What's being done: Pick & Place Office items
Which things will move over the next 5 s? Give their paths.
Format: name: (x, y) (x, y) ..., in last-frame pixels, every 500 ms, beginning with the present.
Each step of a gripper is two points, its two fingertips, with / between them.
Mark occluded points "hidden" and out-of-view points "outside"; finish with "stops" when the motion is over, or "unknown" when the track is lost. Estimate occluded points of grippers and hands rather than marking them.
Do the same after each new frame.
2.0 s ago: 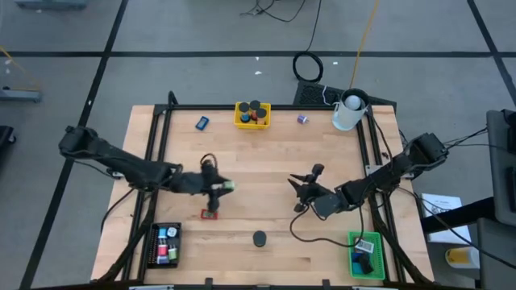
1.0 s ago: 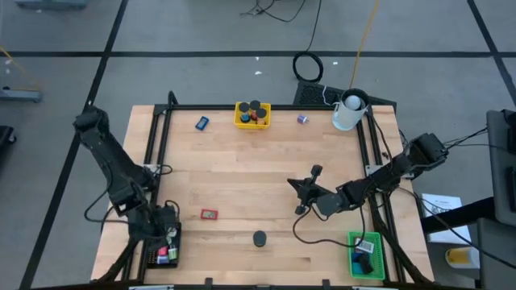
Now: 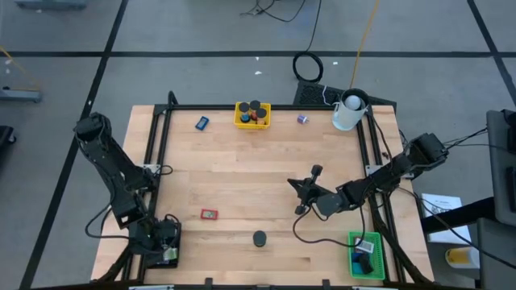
robot's left gripper: (161, 251)/(162, 262) (173, 245)/(171, 253) (206, 213)/(205, 217) (216, 191)/(217, 193) (216, 198)/(216, 204) (210, 199)/(210, 214) (210, 200)/(209, 214) (210, 205)/(209, 213) (209, 201)/(209, 217) (208, 204)/(207, 220) (208, 212)/(207, 220)

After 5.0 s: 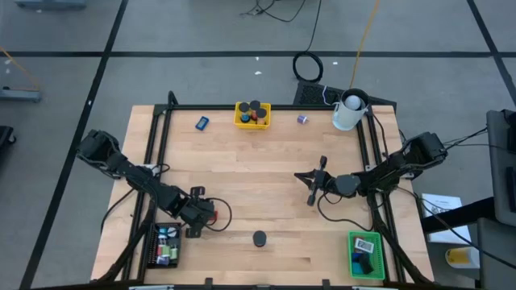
small red box: (209, 215) (230, 199) (260, 193) (264, 195) (268, 197) (268, 197) (268, 197) (268, 197) (268, 197) (269, 197) (281, 194)
robot's left gripper: (208, 212)/(207, 220) (227, 196)/(227, 204) (258, 189)/(257, 198) (266, 192)/(265, 200) (265, 192)/(263, 205) (258, 194)/(258, 195) (239, 174)/(239, 175) stops
robot's right gripper: (294, 174)/(294, 174) (294, 174)/(294, 174) (294, 174)/(294, 174) (294, 174)/(294, 174) (294, 175)/(294, 175) (294, 178)/(294, 178) (286, 180)/(287, 178) (275, 191)/(279, 180) (268, 199)/(271, 184) (269, 200)/(270, 190) (278, 198)/(279, 190)

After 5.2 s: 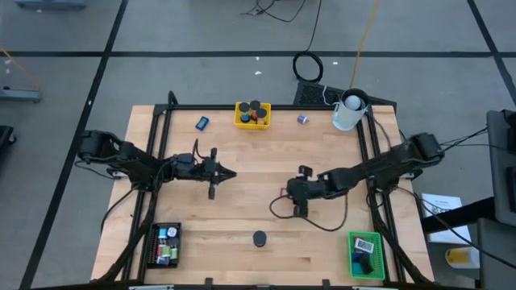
small red box: (289, 193) (314, 208) (339, 224) (364, 239) stops
robot's left gripper: (237, 174)/(237, 176) (237, 174)/(237, 175) (237, 174)/(237, 175) (237, 174)/(237, 175) (237, 174)/(237, 176) (237, 174)/(237, 176) (237, 174)/(237, 176) (237, 174)/(237, 176) (237, 174)/(237, 176) (237, 162)/(238, 163) (239, 175)/(239, 176)
robot's right gripper: (286, 197)/(288, 190) (320, 214)/(322, 207) (350, 233)/(354, 226) (366, 237)/(371, 231) (365, 247)/(371, 241) (364, 248)/(371, 240) (358, 236)/(360, 233) (311, 217)/(311, 217) (289, 187)/(289, 187) (294, 169)/(294, 169) (294, 166)/(294, 165)

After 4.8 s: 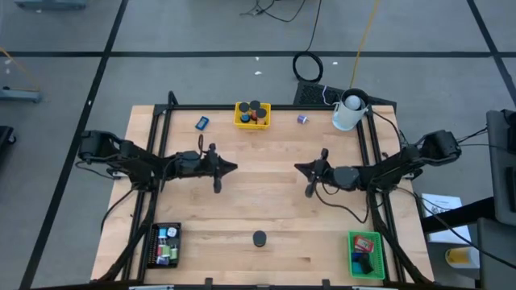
small bottle with black cap: (260, 238) (260, 238) (260, 238) (260, 238) (260, 238) (260, 238) (260, 236) (255, 203) (244, 146) (244, 137) (247, 137)
robot's left gripper: (237, 165)/(238, 167) (244, 190)/(243, 192) (245, 208)/(244, 214) (254, 219)/(251, 238) (264, 226)/(260, 248) (269, 232)/(265, 249) (268, 235)/(265, 246) (262, 199)/(263, 209) (247, 137)/(251, 145) (245, 128)/(250, 134) (249, 127)/(253, 133)
robot's right gripper: (295, 165)/(295, 165) (290, 175)/(291, 172) stops

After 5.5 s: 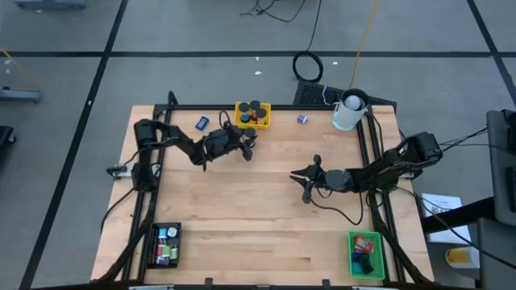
robot's left gripper: (252, 129)/(257, 136) (247, 128)/(256, 140) (243, 125)/(253, 137) (243, 124)/(253, 135) (248, 125)/(256, 136) (247, 124)/(256, 136) (248, 124)/(257, 137) (250, 127)/(257, 137) (247, 117)/(253, 124) (243, 104)/(250, 111) (244, 106)/(252, 113)

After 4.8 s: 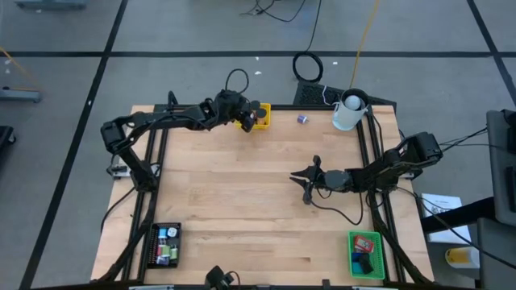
robot's left gripper: (244, 104)/(251, 110) (245, 107)/(253, 114) (247, 110)/(255, 117) (245, 110)/(255, 119) (243, 108)/(250, 115) (245, 106)/(251, 113) (245, 116)/(249, 121) (240, 139)/(240, 139) (229, 154)/(229, 154) (227, 167)/(227, 167) (227, 167)/(227, 168)
robot's right gripper: (290, 177)/(291, 174) (290, 177)/(291, 174) (290, 177)/(291, 174) (290, 177)/(291, 174) (290, 177)/(291, 174) (290, 177)/(291, 174) (290, 178)/(291, 174) (290, 177)/(291, 174) (296, 163)/(296, 163) (305, 134)/(305, 134) (298, 120)/(300, 118)

